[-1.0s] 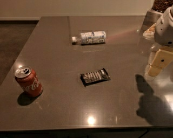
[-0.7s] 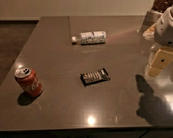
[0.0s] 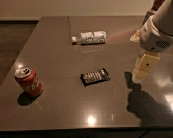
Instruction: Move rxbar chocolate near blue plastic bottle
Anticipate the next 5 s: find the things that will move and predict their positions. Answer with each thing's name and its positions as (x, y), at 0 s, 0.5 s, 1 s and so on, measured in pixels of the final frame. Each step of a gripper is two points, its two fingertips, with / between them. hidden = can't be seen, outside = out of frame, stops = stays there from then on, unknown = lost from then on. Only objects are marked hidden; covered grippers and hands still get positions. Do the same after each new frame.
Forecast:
black chocolate rxbar: (95, 77) (95, 77) (95, 77) (95, 77) (95, 77) (95, 77) (95, 76) (96, 74) (99, 69) (102, 55) (103, 46)
robot gripper: (136, 81)/(131, 39) (123, 85)/(118, 46) (110, 88)/(105, 52) (104, 91)/(100, 56) (99, 93)/(96, 58) (98, 88)/(95, 63) (96, 84)/(94, 67) (95, 79)/(95, 68) (97, 73)/(97, 64) (100, 58)/(99, 50) (101, 50)/(101, 42)

